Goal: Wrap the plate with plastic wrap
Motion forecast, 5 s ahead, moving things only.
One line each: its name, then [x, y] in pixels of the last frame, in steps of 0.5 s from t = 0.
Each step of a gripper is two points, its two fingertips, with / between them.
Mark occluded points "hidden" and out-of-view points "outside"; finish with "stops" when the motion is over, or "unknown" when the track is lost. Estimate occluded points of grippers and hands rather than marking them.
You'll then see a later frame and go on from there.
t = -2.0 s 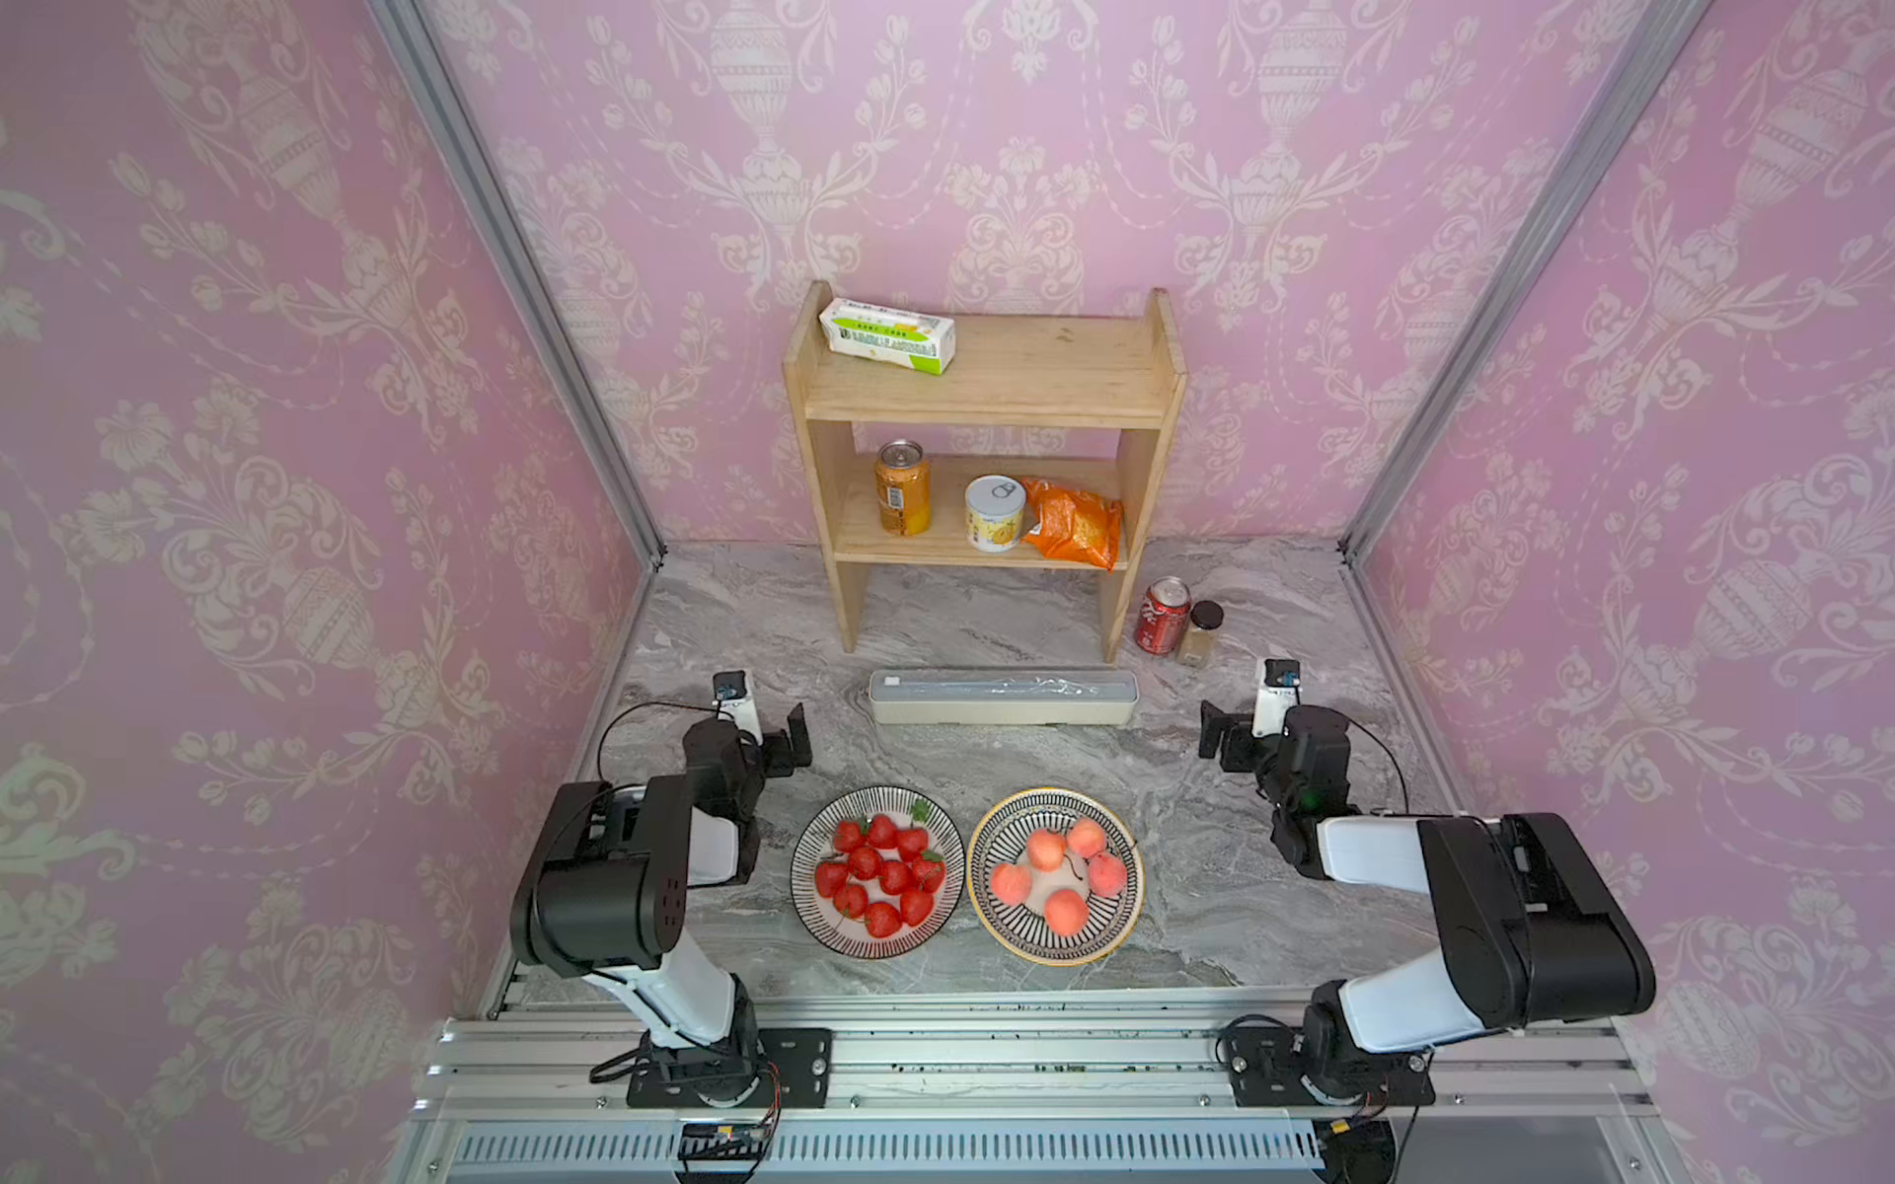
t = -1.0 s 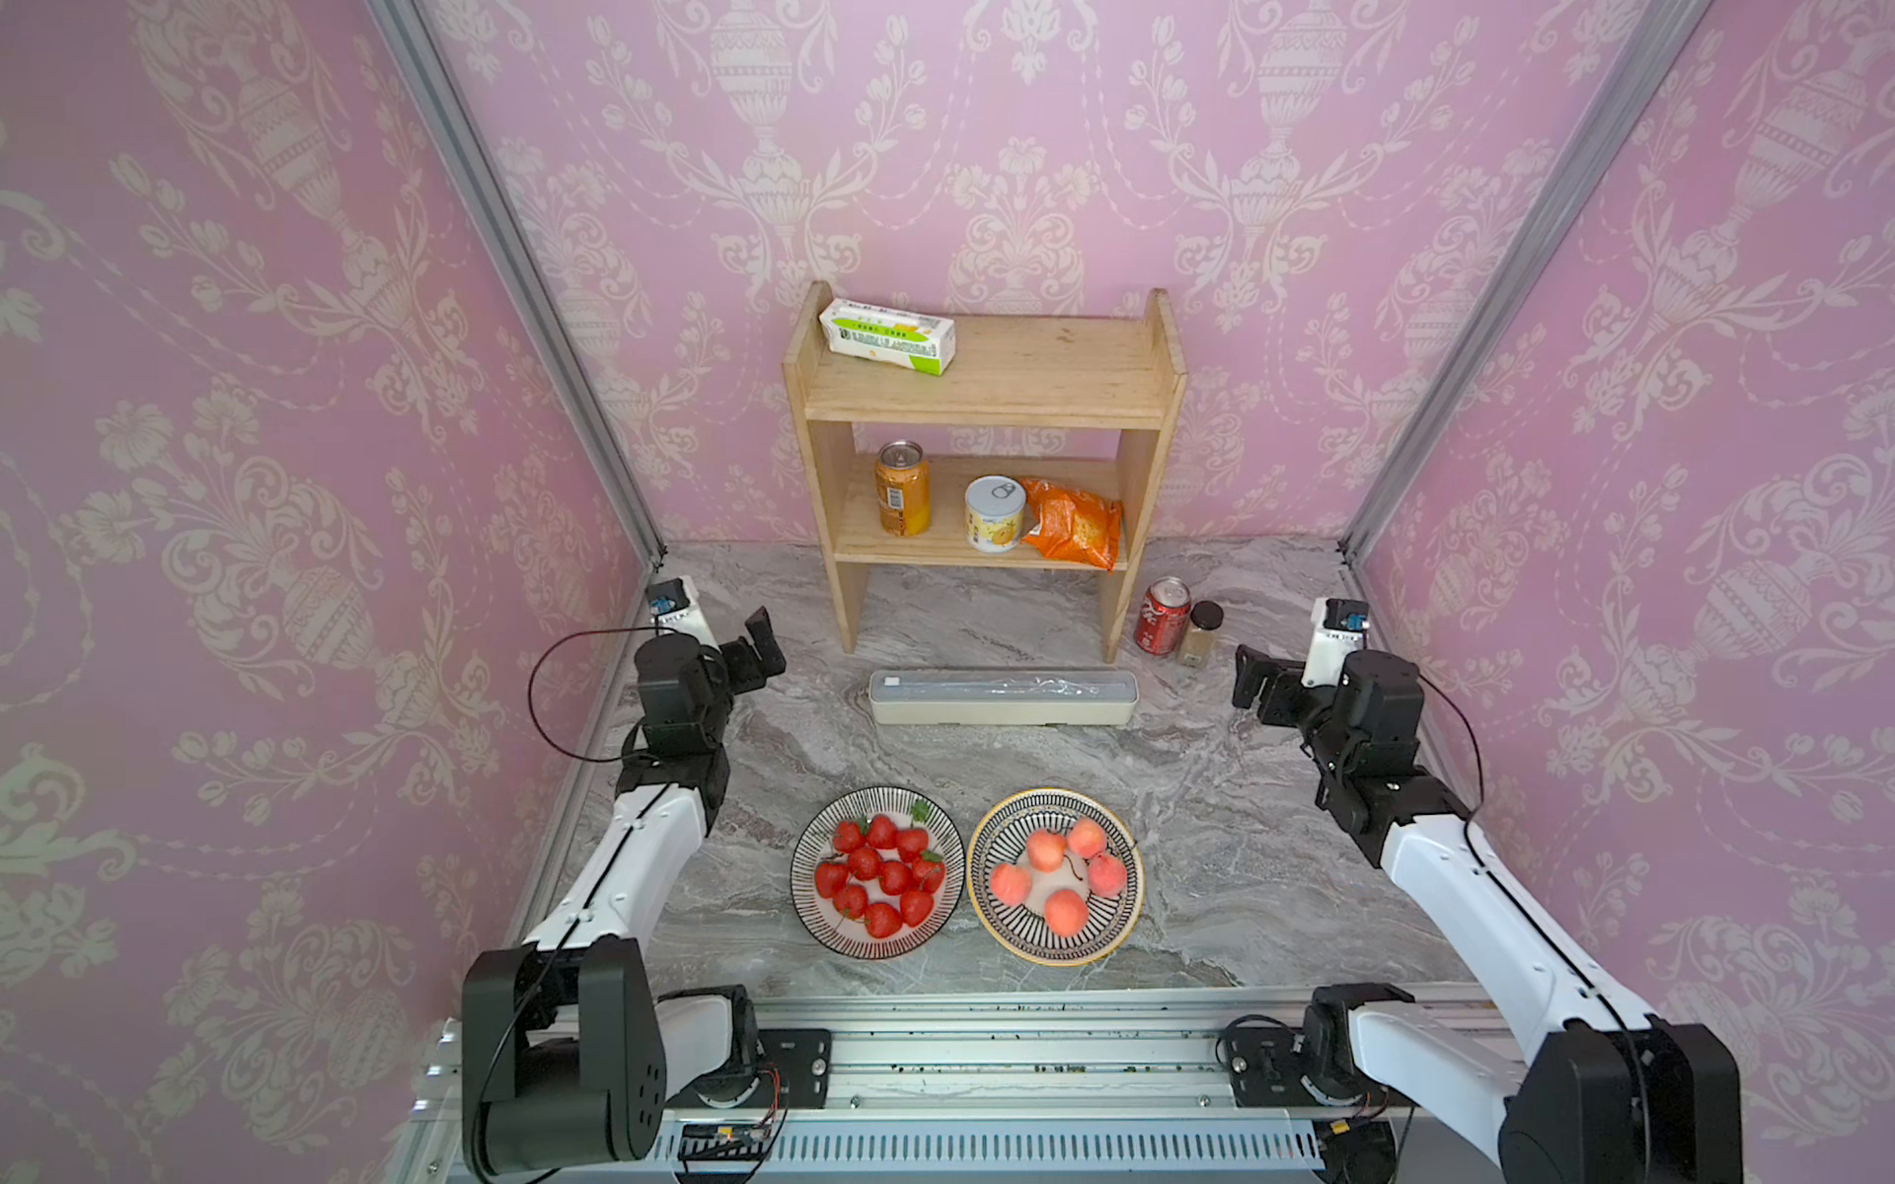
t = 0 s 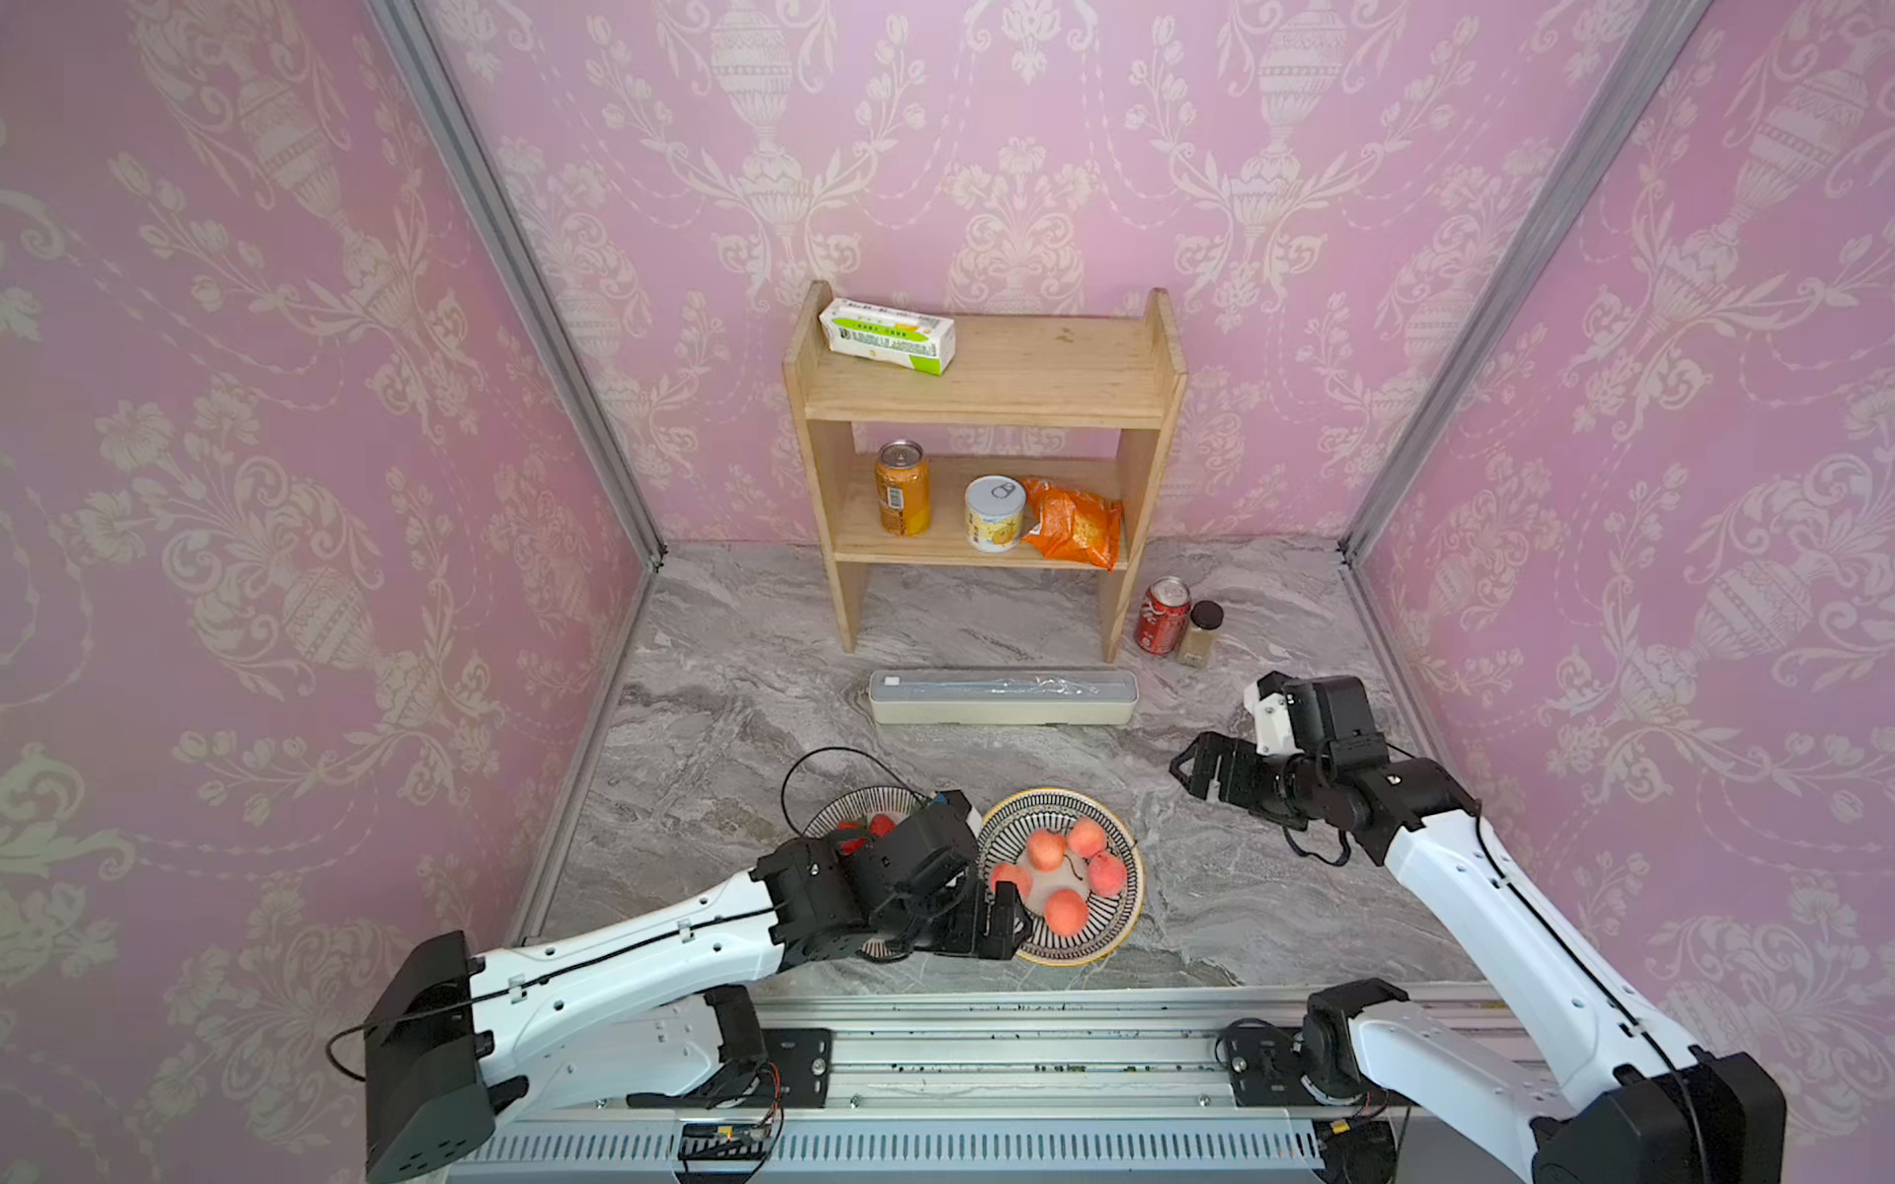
plate of strawberries: [876, 870] [872, 865] [811, 807] [785, 779] stops
plate of peaches: [1054, 876] [1054, 876] [1054, 876] [1054, 876] [1030, 867] [985, 842] [994, 836] [1007, 796] stops
robot's left gripper: [955, 927]/[1030, 931] [948, 950]/[1021, 936] [894, 883]/[959, 857] [872, 802]/[933, 776] [847, 751]/[904, 718] [860, 804]/[914, 764] [923, 864]/[971, 817] [937, 809]/[985, 767] [857, 709]/[906, 679] [861, 687]/[897, 671] [883, 684]/[908, 670]
robot's right gripper: [1173, 766]/[1238, 789] [1178, 765]/[1245, 788] [1142, 806]/[1204, 830] [1101, 866]/[1155, 897] [1039, 846]/[1090, 877] [1020, 799]/[1072, 826] [1010, 828]/[1060, 855] [1020, 795]/[1071, 825] [1085, 754]/[1133, 776] [1091, 664]/[1141, 653] [1095, 690]/[1145, 678]

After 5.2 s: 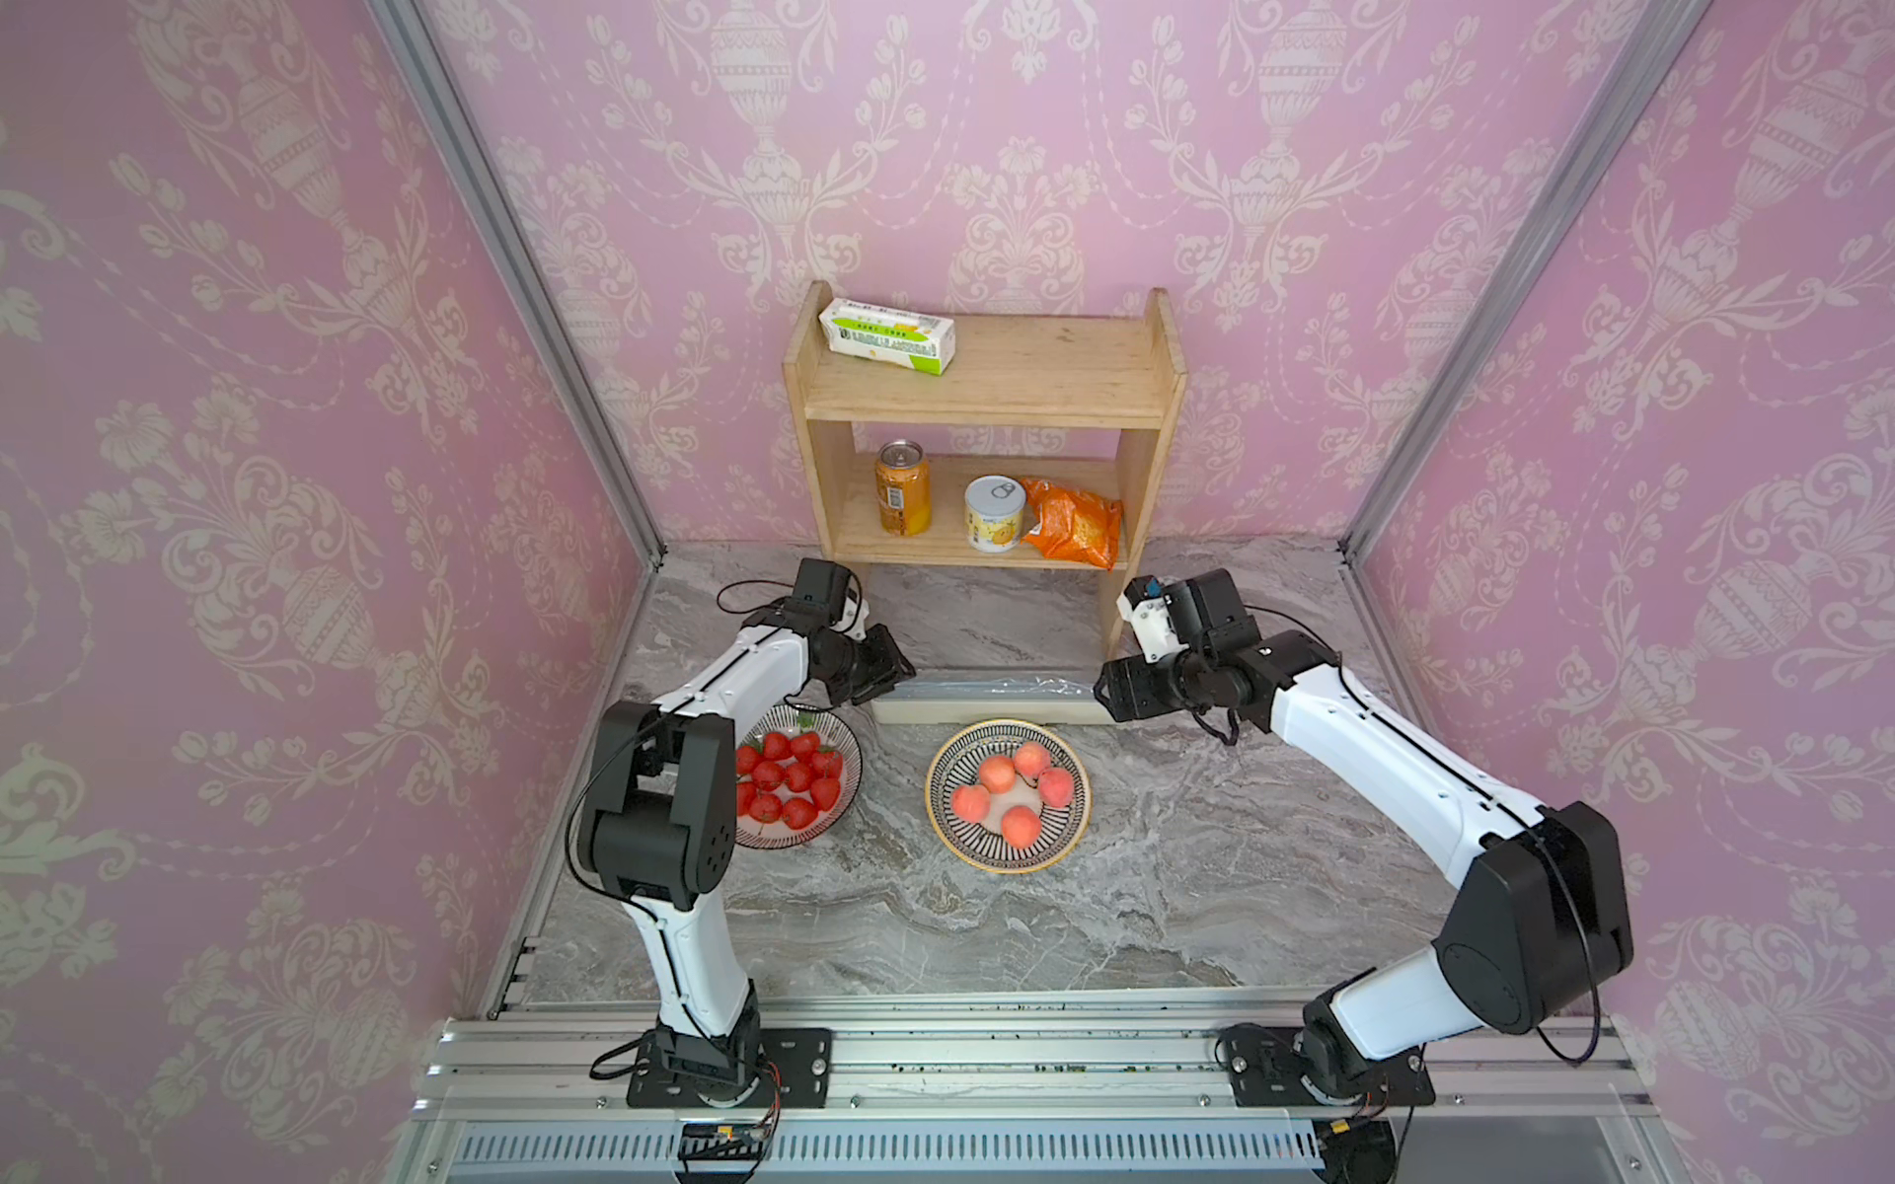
robot's left gripper: [893, 684]/[913, 672] [898, 683]/[918, 670] [897, 691]/[915, 679] [909, 688]/[921, 680] [914, 682]/[915, 681] [916, 662]/[916, 661] [917, 659]/[917, 658] stops
robot's right gripper: [1097, 692]/[1146, 680] [1096, 694]/[1146, 683] [1096, 696]/[1146, 686] [1096, 699]/[1146, 690] [1084, 711]/[1130, 674] [1083, 724]/[1097, 684] [1082, 704]/[1091, 676] [1087, 703]/[1093, 681] [1088, 695]/[1094, 678] [1090, 684]/[1090, 684] [1094, 662]/[1094, 662]

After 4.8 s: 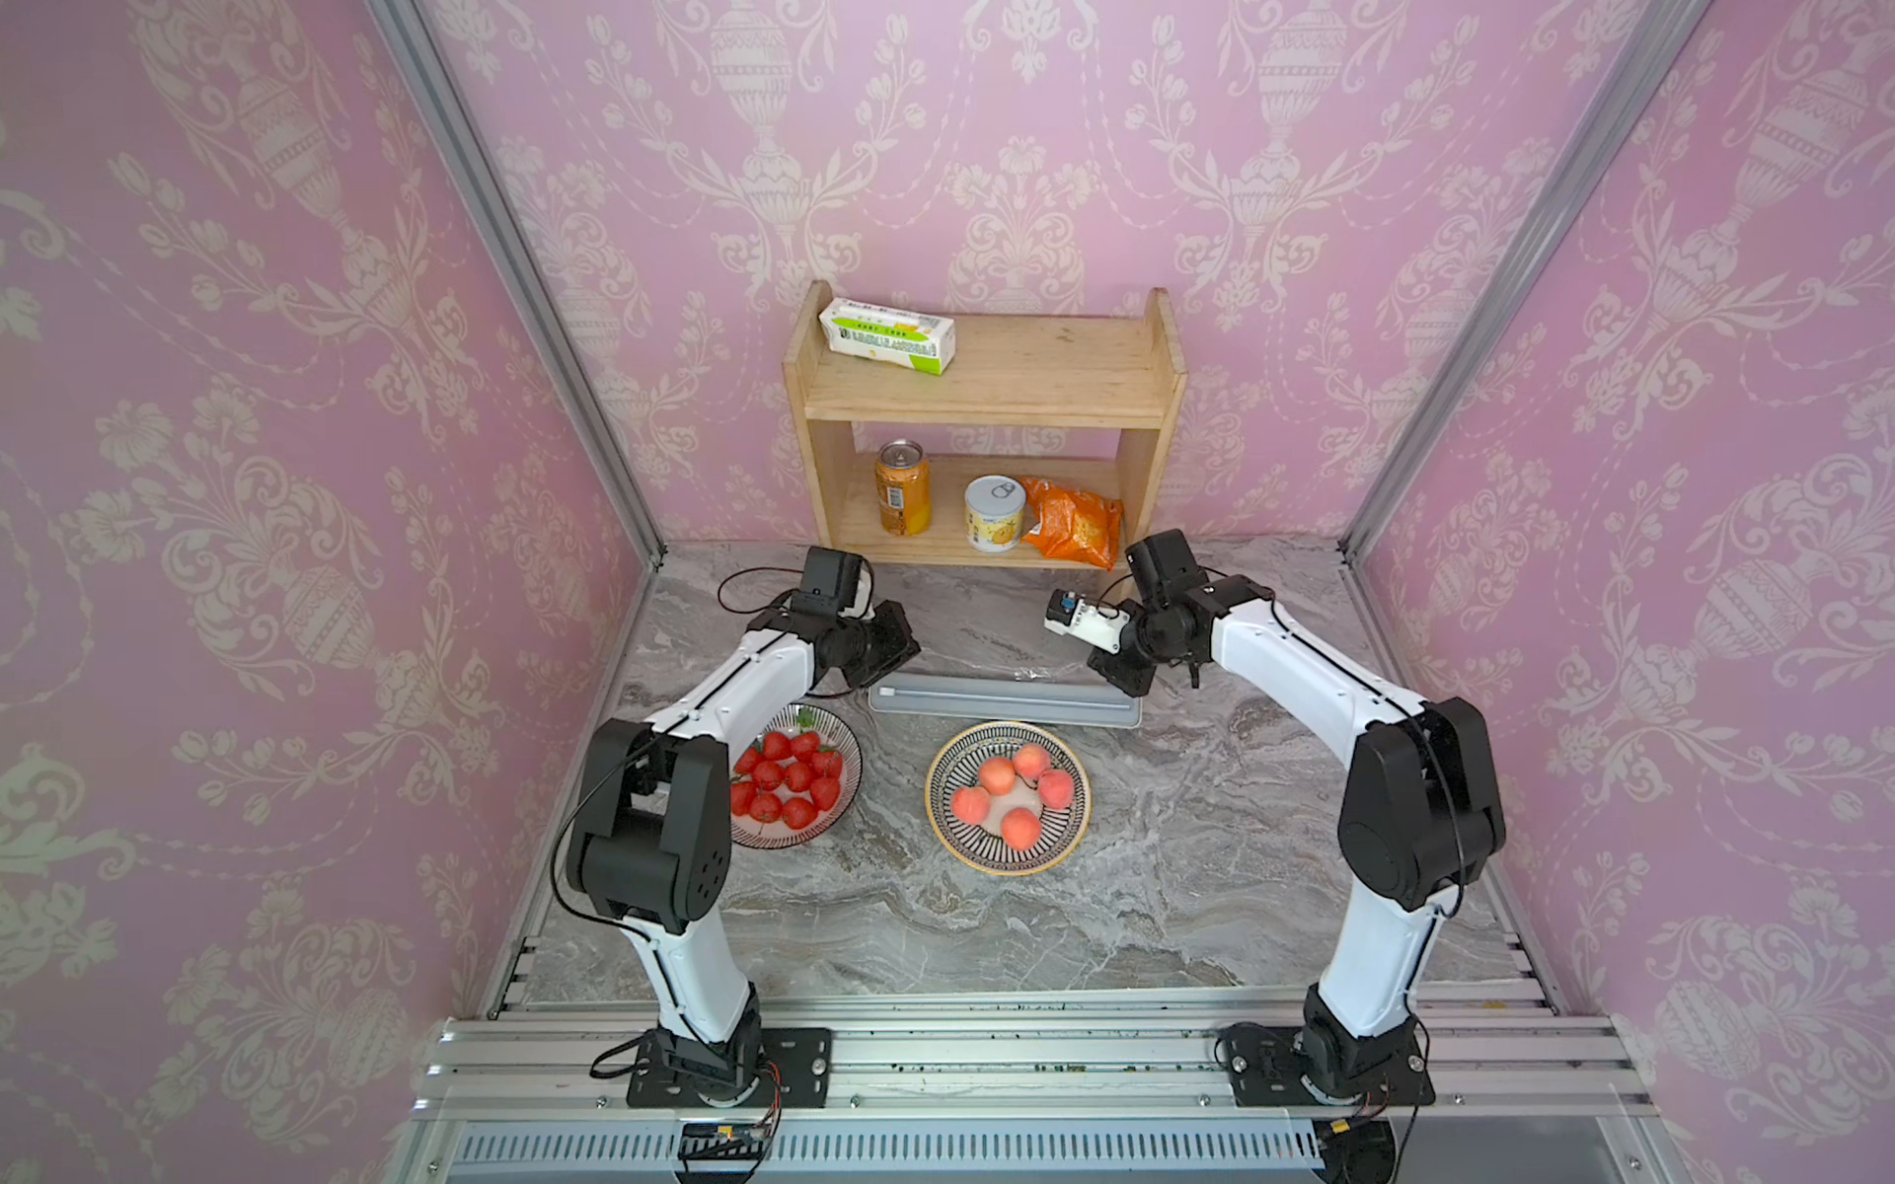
clear plastic wrap sheet: [1007, 669] [1007, 665] [1010, 661] [1010, 656] [1010, 654] [1013, 645] [1010, 630] stops
robot's left gripper: [916, 648]/[917, 647] [911, 640]/[912, 640] [911, 633]/[911, 632] [910, 626]/[911, 626] [909, 623]/[910, 622] [909, 611]/[910, 611] [907, 587]/[908, 586] [907, 584]/[907, 583] [908, 575]/[909, 575] stops
robot's right gripper: [1092, 665]/[1092, 664] [1096, 657]/[1096, 657] [1101, 651]/[1101, 651] [1104, 646]/[1104, 646] [1105, 643]/[1106, 643] [1108, 623]/[1108, 623] [1111, 605]/[1112, 604] [1114, 595]/[1114, 595] [1113, 587]/[1114, 586] stops

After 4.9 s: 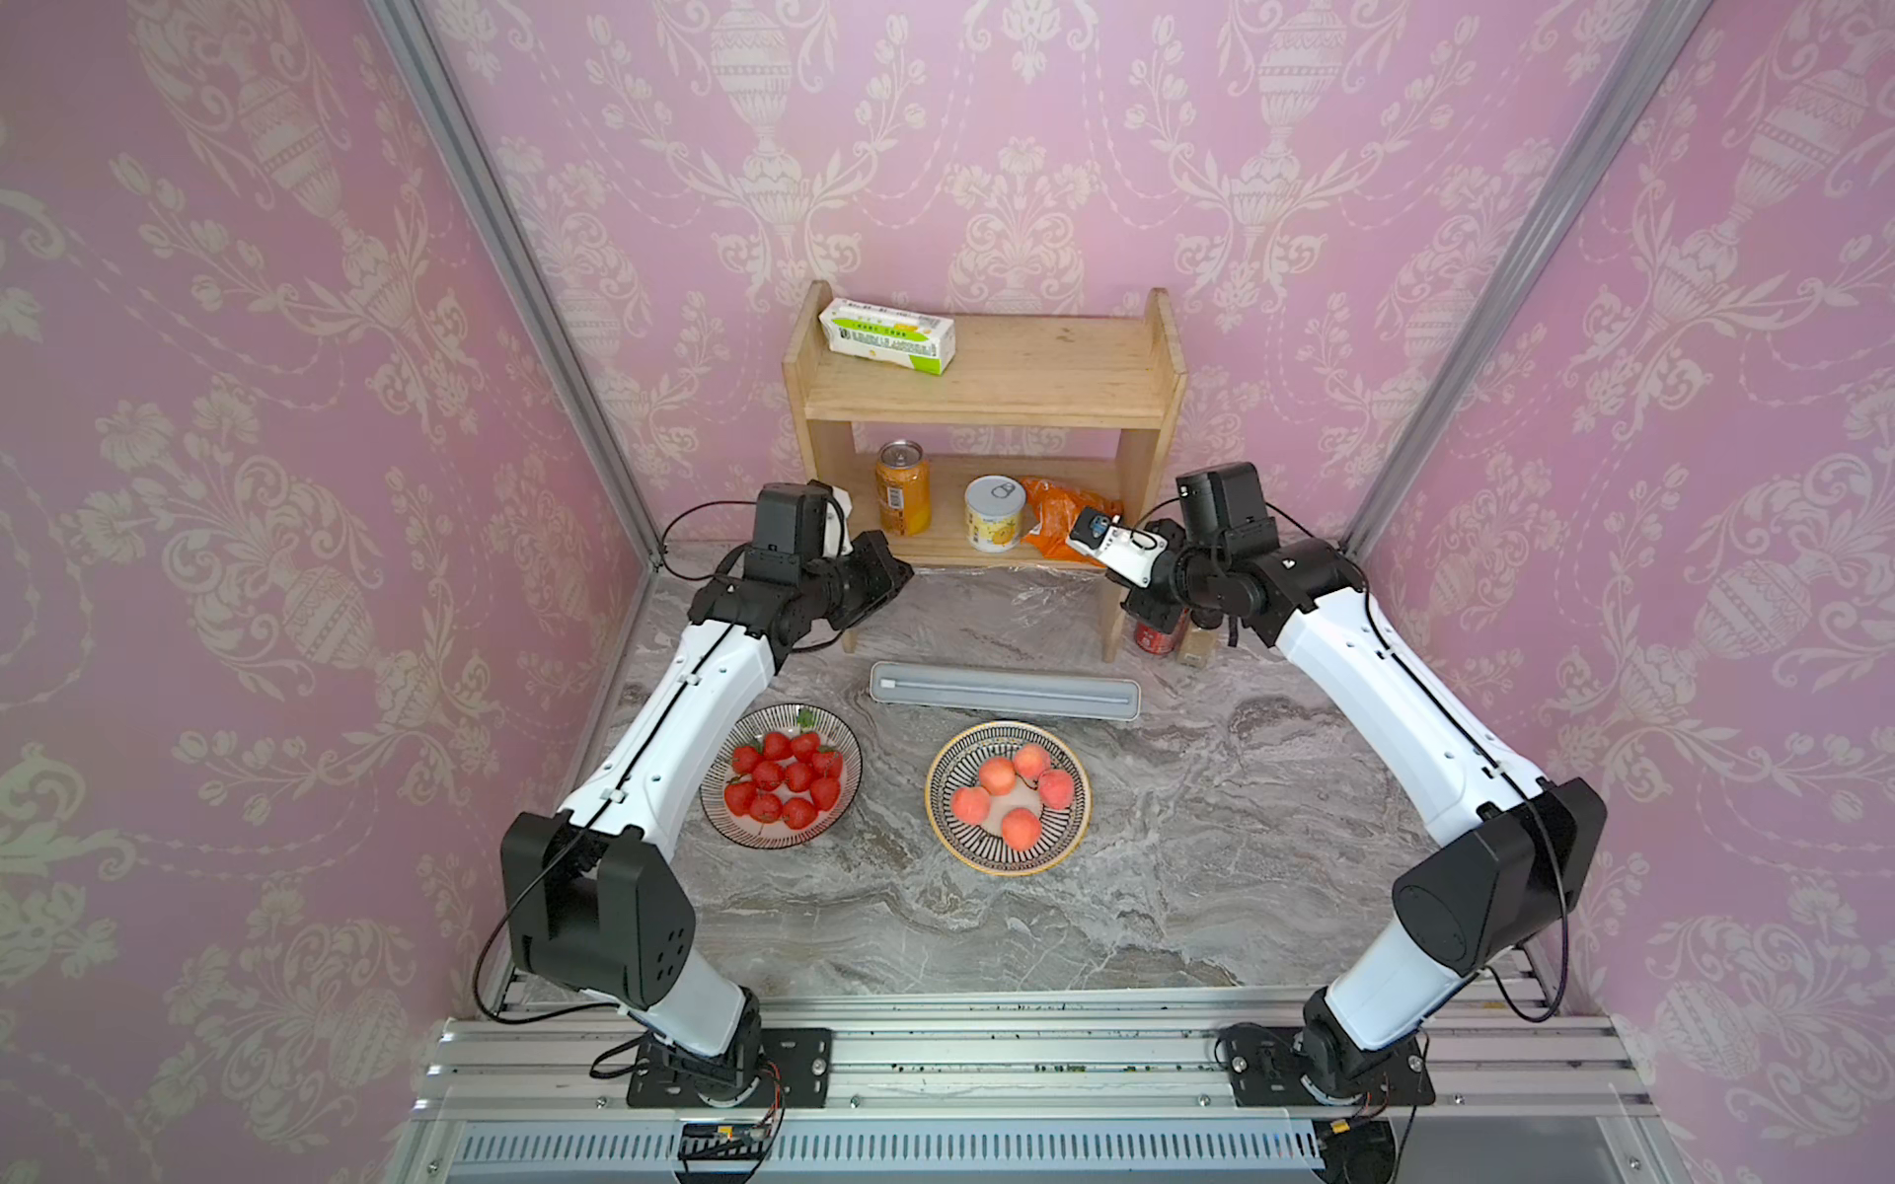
clear plastic wrap sheet: [1010, 622] [1007, 616] [1009, 608] [1011, 602] [1012, 598] [1010, 597] [1010, 592] [1010, 582] stops
robot's left gripper: [908, 570]/[909, 570] [906, 552]/[907, 551] [906, 538]/[907, 537] [907, 526]/[908, 525] [909, 516]/[910, 515] [911, 510]/[912, 509] [910, 501]/[911, 500] [908, 476]/[909, 475] stops
robot's right gripper: [1112, 574]/[1112, 574] [1114, 560]/[1114, 560] [1117, 543]/[1117, 543] [1124, 528]/[1124, 527] [1126, 519]/[1126, 519] [1126, 516]/[1126, 515] [1128, 506]/[1129, 505] [1140, 478]/[1140, 478] stops

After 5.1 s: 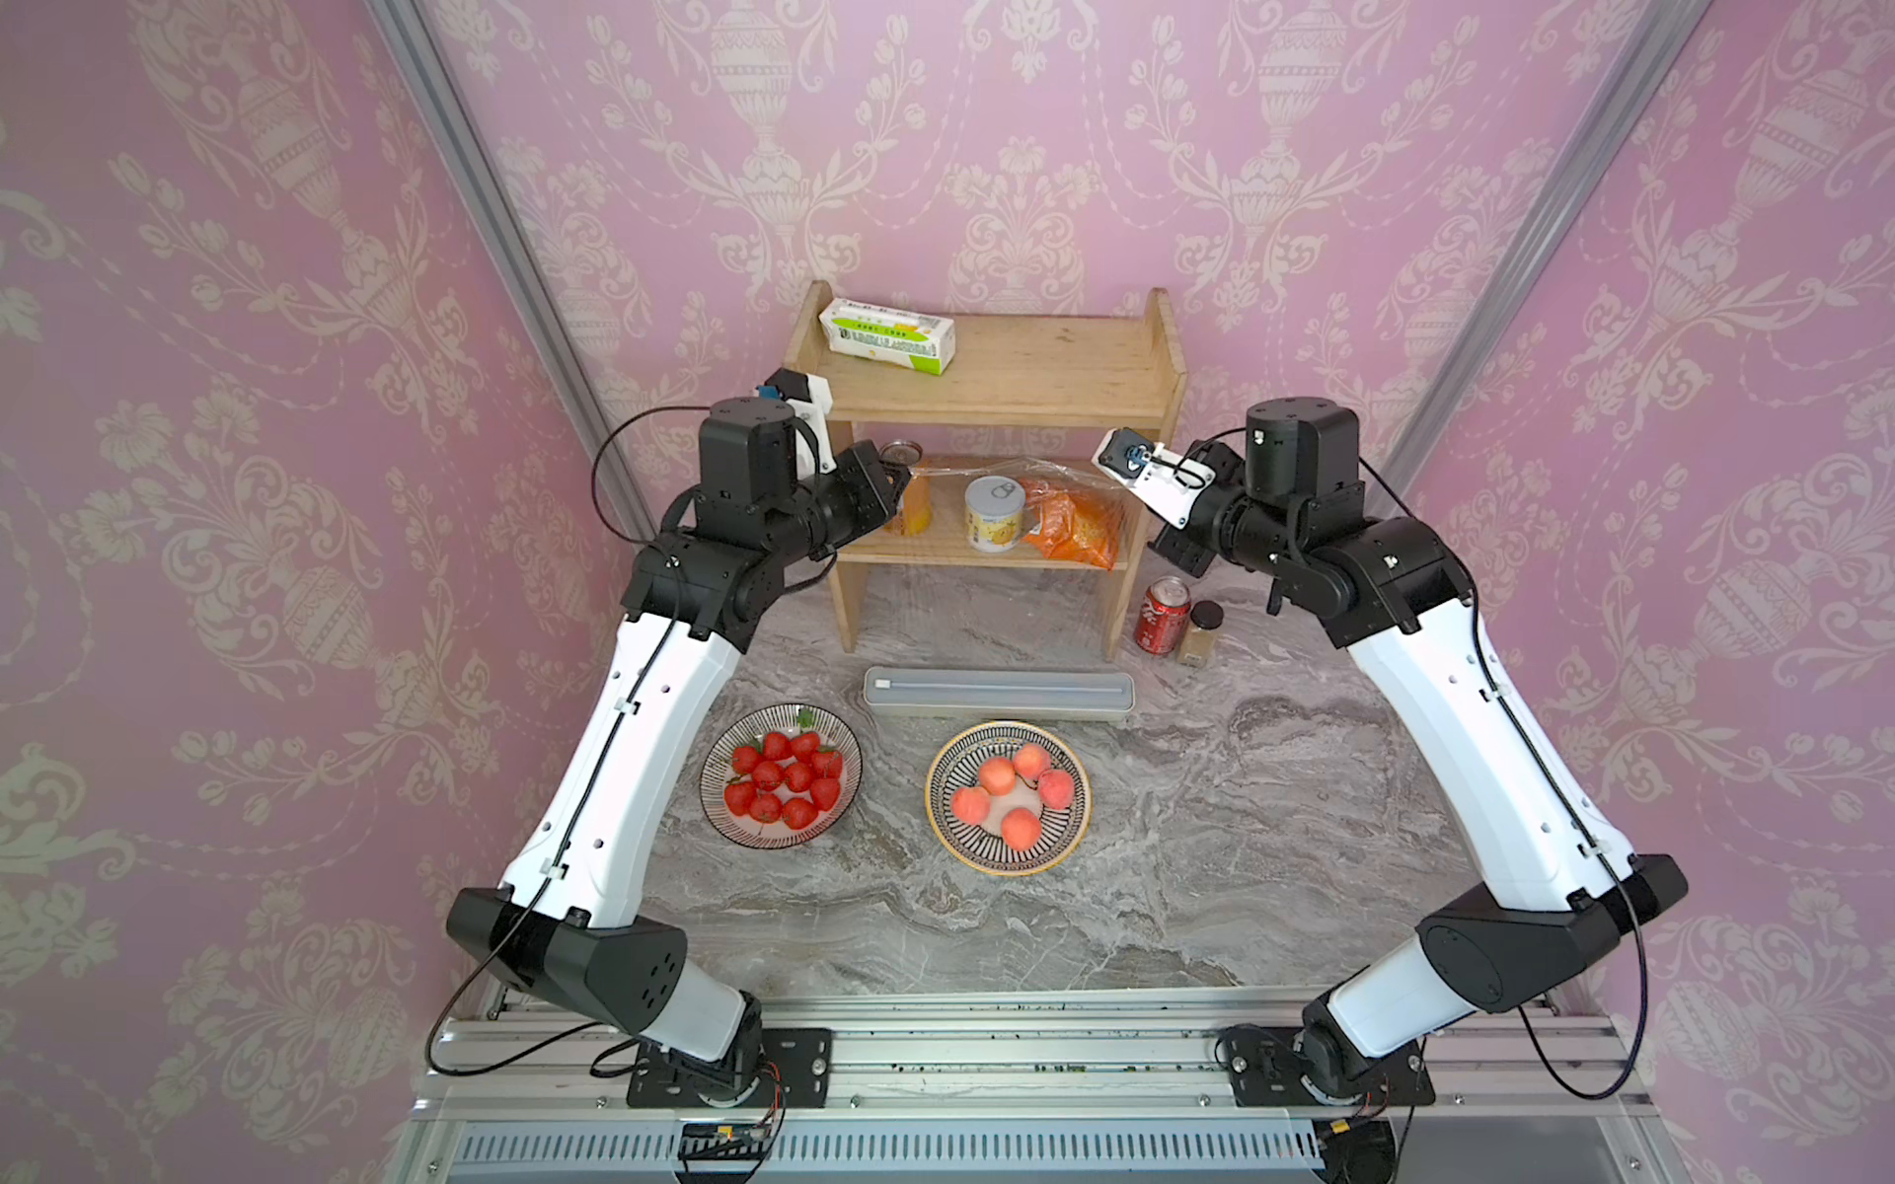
clear plastic wrap sheet: [1007, 577] [1001, 639] [1001, 700] [1001, 760] [1001, 794] [1001, 788] stops
robot's left gripper: [904, 472]/[905, 472] [873, 604]/[874, 604] [854, 789]/[855, 788] [857, 899]/[857, 898] [887, 925]/[888, 924] [902, 904]/[903, 904] [911, 859]/[911, 858] [915, 833]/[916, 832] [857, 807]/[918, 771] [932, 854]/[963, 791] [965, 852]/[980, 784]
robot's right gripper: [1137, 487]/[1137, 486] [1120, 635]/[1121, 634] [1108, 831]/[1108, 831] [1114, 904]/[1115, 903] [1120, 922]/[1120, 922] [1119, 900]/[1119, 900] [1118, 879]/[1118, 879] [1105, 857]/[1106, 856] [1093, 830]/[1165, 831] [1048, 822]/[1088, 879] [1018, 811]/[1045, 875]

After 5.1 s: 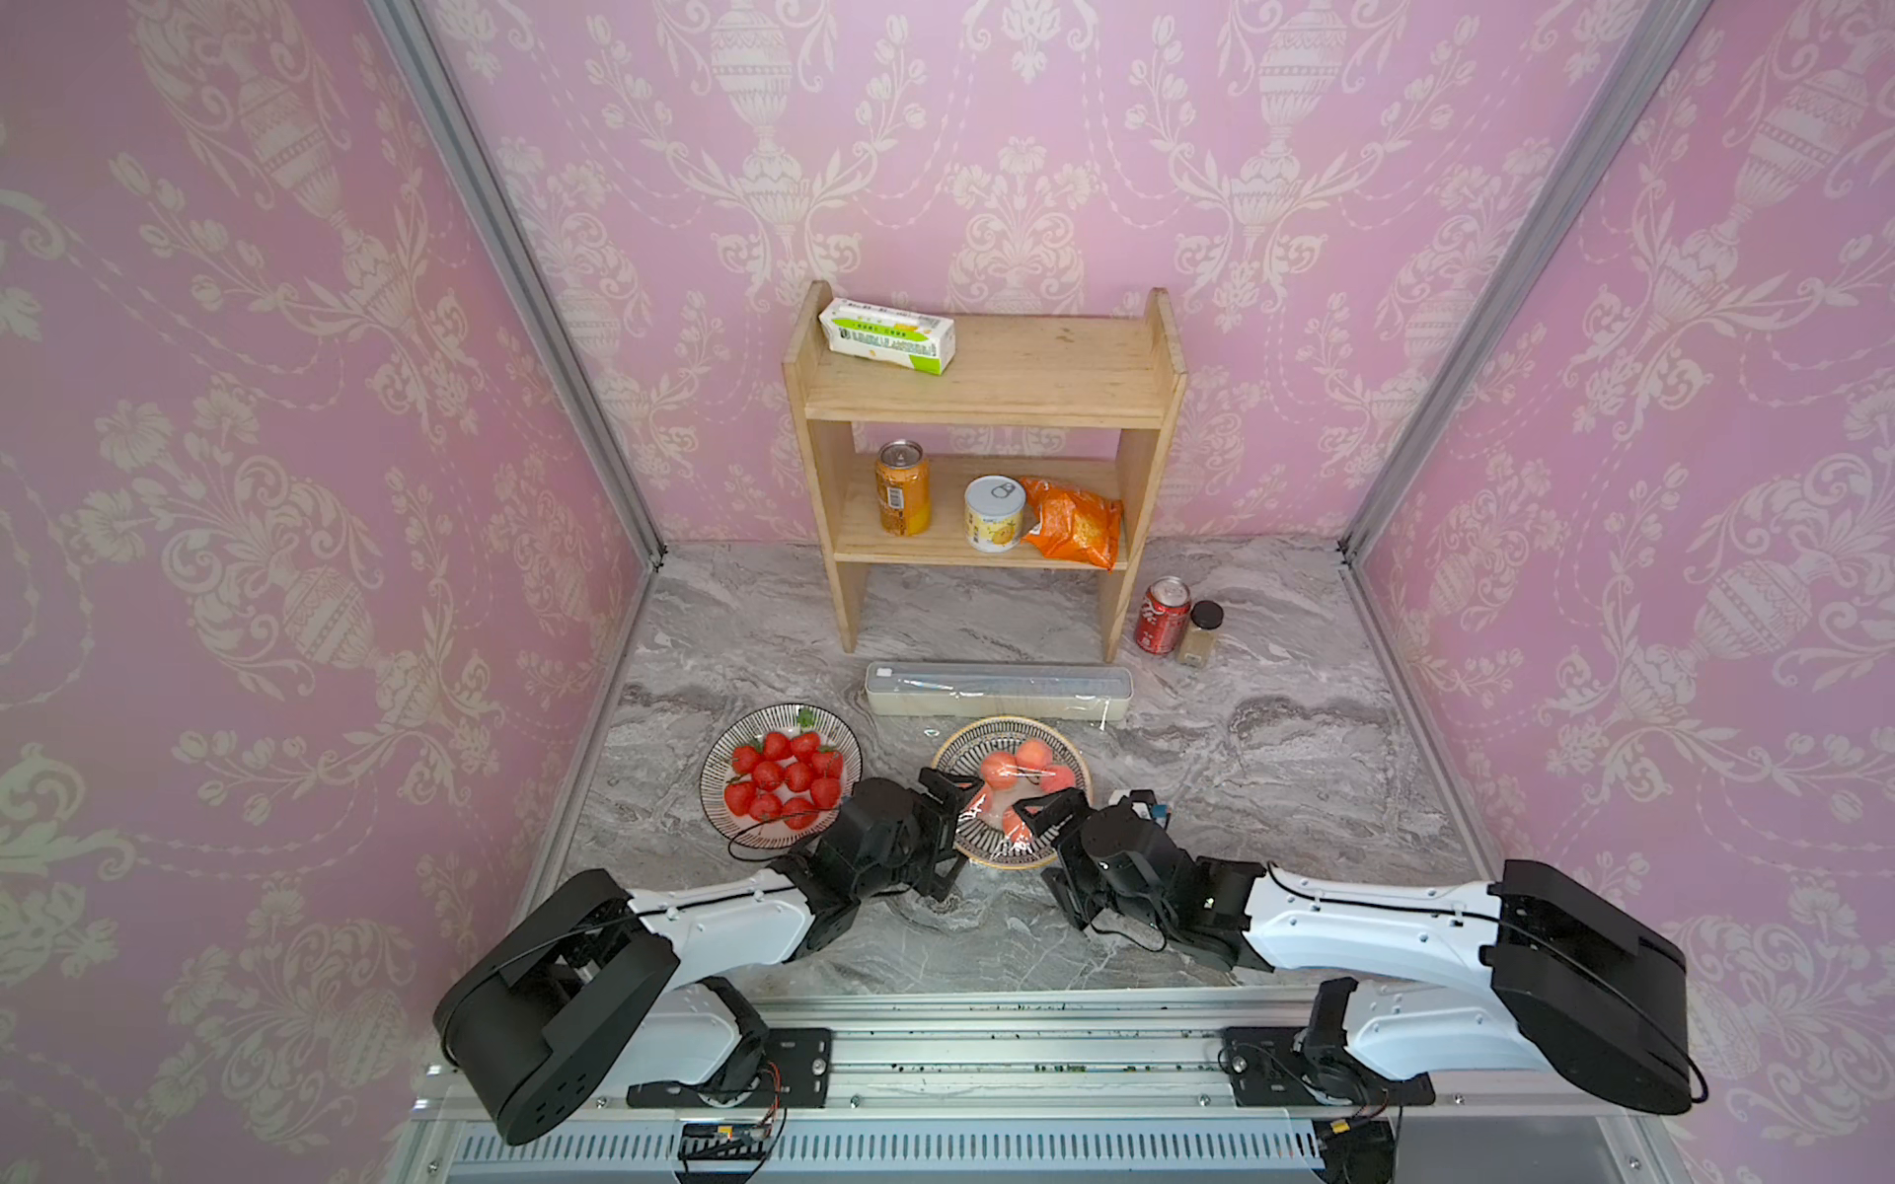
robot's left gripper: [967, 851]/[982, 784] [966, 856]/[981, 788] [968, 852]/[984, 786] [963, 841]/[981, 776] [928, 839]/[952, 775] [940, 832]/[967, 769] [940, 805]/[967, 744] [943, 790]/[973, 732] [912, 781]/[945, 723] [931, 762]/[966, 708] [929, 779]/[966, 725]
robot's right gripper: [1018, 806]/[1043, 870] [1010, 806]/[1035, 869] [1019, 791]/[1043, 853] [1032, 778]/[1057, 839] [1040, 765]/[1069, 823] [1053, 783]/[1090, 843] [1058, 765]/[1097, 820] [1036, 747]/[1076, 799] [1057, 741]/[1100, 792] [1039, 730]/[1084, 776] [1031, 751]/[1079, 797]

